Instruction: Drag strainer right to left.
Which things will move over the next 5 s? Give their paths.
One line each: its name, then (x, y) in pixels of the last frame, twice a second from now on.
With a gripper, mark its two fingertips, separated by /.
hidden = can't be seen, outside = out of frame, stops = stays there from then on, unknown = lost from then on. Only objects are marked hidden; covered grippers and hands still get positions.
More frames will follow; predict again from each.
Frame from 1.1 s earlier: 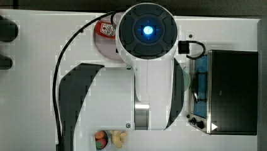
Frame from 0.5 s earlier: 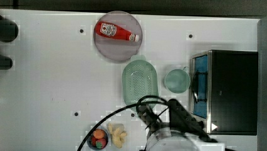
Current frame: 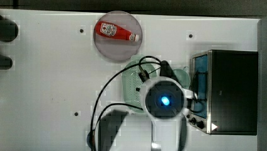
green oval strainer: (140, 85) (140, 85) (140, 85) (138, 85) (133, 86) (124, 88) (103, 91) (87, 92) (77, 88) (68, 87) (60, 87)
gripper: (158, 102)/(145, 80) (142, 106)/(138, 89) (140, 102)/(138, 85) (132, 100)/(130, 84) (125, 101)/(123, 85) (113, 100)/(112, 83) (90, 106)/(90, 89) (73, 103)/(73, 86) (64, 96)/(64, 79) (52, 96)/(54, 79) (45, 99)/(45, 82)

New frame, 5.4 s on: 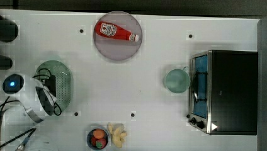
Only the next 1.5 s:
gripper: (52, 105)/(52, 88) (71, 89)/(64, 67) (160, 82)/(142, 56) (201, 97)/(185, 72)

